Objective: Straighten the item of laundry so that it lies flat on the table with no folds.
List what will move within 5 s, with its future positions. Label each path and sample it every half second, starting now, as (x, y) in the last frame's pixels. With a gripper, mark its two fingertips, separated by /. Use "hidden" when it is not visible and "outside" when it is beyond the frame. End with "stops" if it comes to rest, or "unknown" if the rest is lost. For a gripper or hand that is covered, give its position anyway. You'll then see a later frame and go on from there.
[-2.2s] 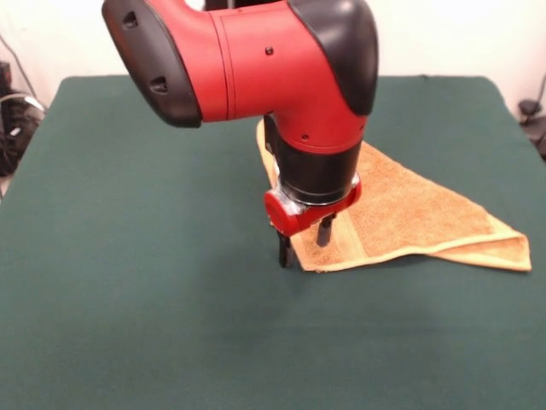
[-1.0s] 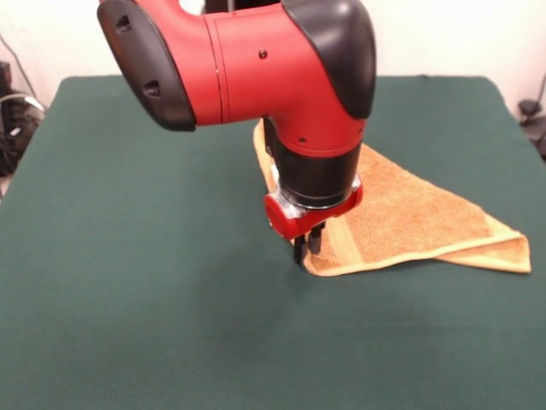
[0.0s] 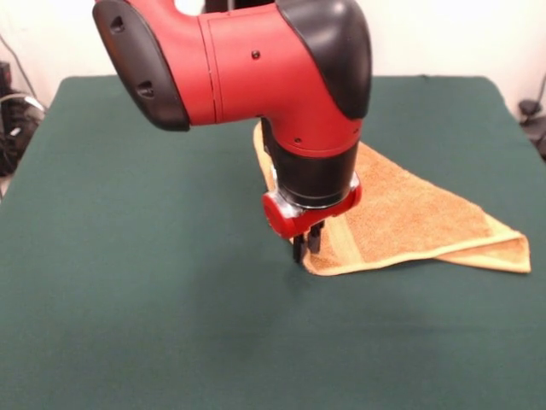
gripper: (310, 267)/(310, 267) (308, 265)/(308, 265) (308, 254)/(308, 254) (322, 246)/(322, 246) (335, 244)/(335, 244) (341, 235)/(341, 235) (342, 225)/(342, 225) (343, 221)/(343, 221) (347, 214)/(347, 214) (361, 203)/(361, 203) (367, 195)/(367, 195)

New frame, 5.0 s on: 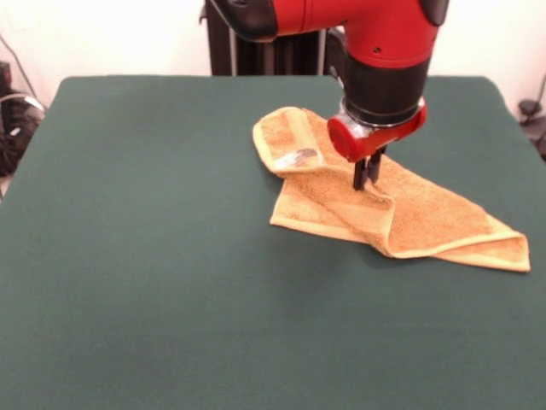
orange towel: (376, 195) (376, 195) (377, 195) (378, 194) (379, 194) (379, 193) (379, 192) (381, 190) (381, 189) (383, 187) (386, 183)
gripper: (367, 195)/(367, 195) (366, 196)/(366, 196) (366, 192)/(366, 192) (381, 176)/(381, 176) (386, 173)/(386, 173) (384, 169)/(384, 169) (388, 160)/(388, 160) (400, 157)/(400, 157) (404, 155)/(404, 155) (404, 149)/(404, 149) (421, 139)/(421, 139)

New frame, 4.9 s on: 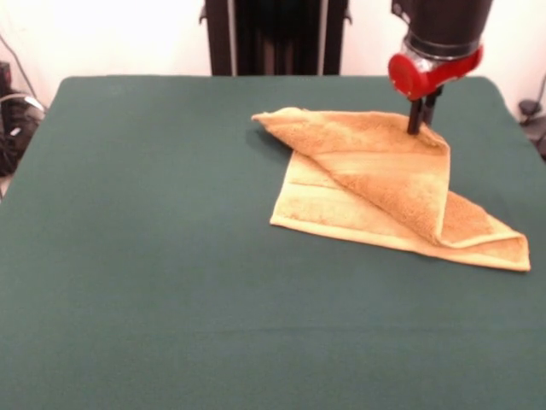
orange towel: (386, 184) (387, 181) (386, 182) (388, 181) (390, 178) (392, 176) (392, 177) (393, 174) (398, 170) stops
gripper: (419, 140)/(419, 140) (423, 134)/(423, 134) (418, 134)/(418, 134) (420, 134)/(420, 134) (433, 129)/(433, 129) (439, 126)/(439, 126) (435, 124)/(435, 124) (439, 119)/(439, 119) (455, 112)/(455, 112) (459, 110)/(459, 110) (461, 111)/(461, 111)

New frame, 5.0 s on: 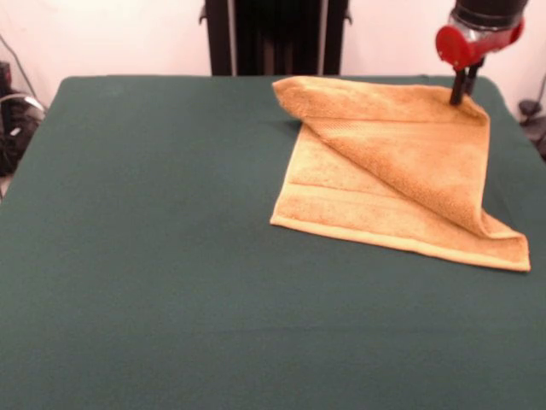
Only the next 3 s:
orange towel: (400, 169) (401, 168) (405, 165) (410, 166) (410, 172) stops
gripper: (461, 111)/(461, 111) (462, 108)/(462, 108) (471, 98)/(471, 98) (479, 92)/(479, 92) (483, 99)/(483, 99) (502, 99)/(478, 110) (506, 100)/(482, 110)

